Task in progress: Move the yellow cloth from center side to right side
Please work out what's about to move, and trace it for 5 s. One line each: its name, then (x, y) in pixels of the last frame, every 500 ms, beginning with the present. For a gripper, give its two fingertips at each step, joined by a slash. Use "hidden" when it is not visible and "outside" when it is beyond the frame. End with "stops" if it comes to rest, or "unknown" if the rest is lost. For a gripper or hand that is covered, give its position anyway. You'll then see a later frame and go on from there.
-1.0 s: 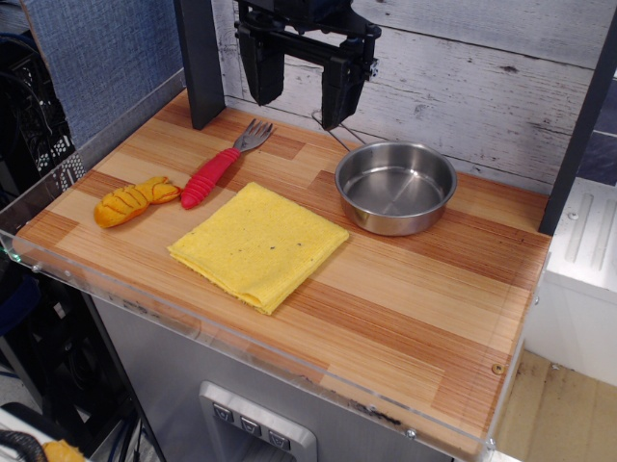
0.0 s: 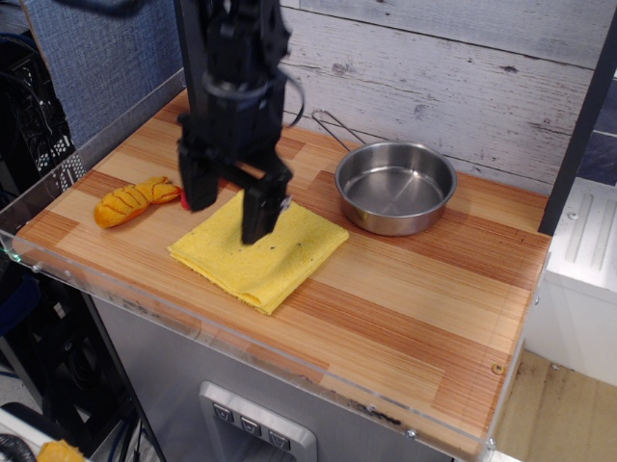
yellow cloth: (259, 246) (259, 247) (257, 250) (253, 252) (253, 252) (273, 260) (352, 291) (415, 327) (428, 355) stops
black gripper: (197, 210)/(251, 243) (193, 243)/(241, 274) (190, 251)/(237, 285) (187, 254)/(232, 286) (188, 252)/(233, 284) (206, 260)/(255, 295) (281, 293)/(337, 328) (341, 330)/(403, 371) (347, 371)/(426, 411) (316, 343)/(405, 394) (280, 287)/(376, 326)

